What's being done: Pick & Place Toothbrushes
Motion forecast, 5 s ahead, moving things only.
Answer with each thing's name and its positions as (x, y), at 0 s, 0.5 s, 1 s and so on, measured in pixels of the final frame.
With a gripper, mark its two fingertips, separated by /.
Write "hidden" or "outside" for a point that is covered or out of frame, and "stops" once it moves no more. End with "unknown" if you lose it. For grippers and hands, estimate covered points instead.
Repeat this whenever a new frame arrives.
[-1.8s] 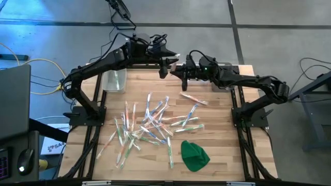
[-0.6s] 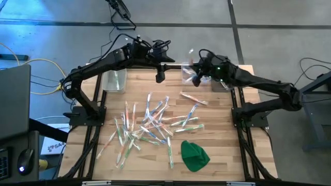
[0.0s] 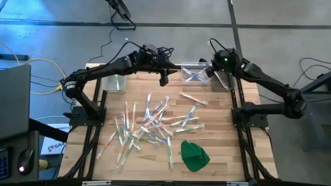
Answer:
wrapped orange toothbrush: (212, 52) (215, 56) (217, 60) (217, 65) (218, 69) (220, 72) stops
robot's right gripper: (211, 61)/(212, 60) (216, 65)/(217, 65) (219, 71)/(220, 71) (222, 75)/(223, 75) (223, 78)/(226, 76) (224, 79)/(228, 76) (223, 78)/(227, 76) (218, 78)/(220, 76) (209, 77)/(211, 75) (194, 78)/(196, 76) (190, 87)/(191, 85)

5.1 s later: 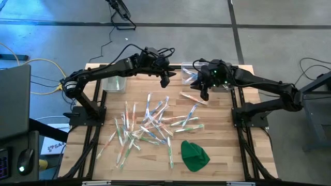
robot's left gripper: (174, 70)/(176, 73) (169, 75)/(170, 77) (154, 85)/(154, 85) (144, 87)/(144, 87) stops
robot's right gripper: (190, 87)/(191, 85) (192, 89)/(192, 87) (192, 89)/(192, 87) (192, 89)/(192, 87) (193, 98)/(193, 96) (194, 110)/(194, 108) (195, 117)/(195, 115) (193, 120)/(194, 118) (193, 121)/(193, 119) (194, 122)/(194, 118) (195, 127)/(196, 121)

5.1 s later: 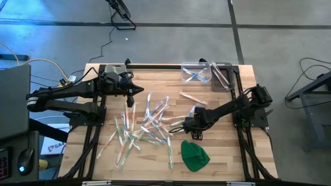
wrapped green toothbrush: (189, 129) (189, 129) (189, 128) (190, 132) (189, 125) (177, 108) (173, 92) (171, 79) (171, 78) (171, 80) (170, 83)
robot's left gripper: (144, 89)/(144, 89) (144, 89)/(144, 89) (143, 89)/(143, 89) (142, 91)/(142, 91) (141, 90)/(141, 90) (145, 90)/(145, 90) (156, 84)/(156, 84) (161, 79)/(161, 79) (162, 75)/(162, 78) (164, 75)/(164, 81) (164, 74)/(165, 80)
robot's right gripper: (195, 128)/(196, 122) (194, 130)/(194, 125) (194, 129)/(194, 129) (196, 133)/(196, 133) (192, 125)/(192, 125) (179, 109)/(179, 109) (175, 92)/(175, 92) (171, 80)/(172, 80) (171, 80)/(172, 80) (171, 81)/(171, 81) (171, 85)/(171, 85)

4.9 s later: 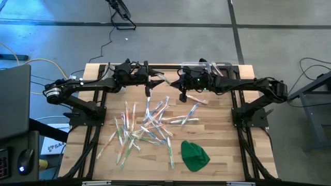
wrapped green toothbrush: (170, 83) (169, 83) (169, 83) (169, 82) (167, 80) (157, 71) (137, 63) (124, 63) (118, 69) (117, 74) (118, 76)
robot's left gripper: (164, 74)/(165, 80) (166, 77)/(166, 83) (166, 79)/(166, 80) (166, 79)/(166, 80) (166, 79)/(166, 79) (157, 67)/(157, 68) (138, 59)/(138, 59) (123, 60)/(124, 60) (113, 67)/(114, 68) (112, 75)/(112, 75) (112, 76)/(115, 78)
robot's right gripper: (170, 85)/(170, 85) (171, 84)/(171, 84) (170, 84)/(170, 84) (170, 85)/(171, 84) (178, 86)/(179, 78) (194, 79)/(196, 73) (197, 76)/(197, 76) (195, 77)/(195, 77) (190, 80)/(190, 80) stops

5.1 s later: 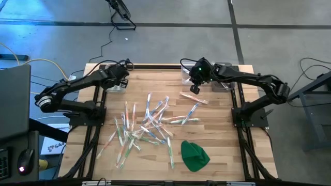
robot's left gripper: (112, 76)/(116, 78) (112, 73)/(117, 74) (123, 71)/(124, 72) (131, 73)/(131, 73) (137, 80)/(137, 80) (142, 89)/(142, 90) (143, 93)/(143, 93) stops
robot's right gripper: (190, 80)/(190, 80) (190, 80)/(190, 80) (189, 81)/(189, 81) (184, 82)/(184, 82) (182, 87)/(182, 87) (182, 97)/(182, 97) (187, 92)/(187, 92) (188, 95)/(190, 91) (190, 98)/(192, 94) stops

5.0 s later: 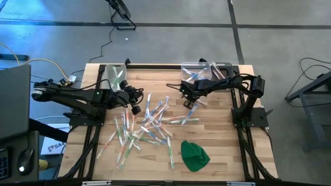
wrapped orange toothbrush: (194, 99) (194, 98) (194, 96) (199, 91) (205, 85) (213, 80) (220, 77) (221, 77) (221, 78) stops
robot's right gripper: (190, 98)/(191, 97) (190, 97)/(190, 97) (189, 95)/(189, 95) (191, 89)/(191, 89) (199, 82)/(199, 82) (208, 70)/(209, 70) (218, 63)/(218, 63) (219, 66)/(220, 66) (218, 68)/(219, 68) stops

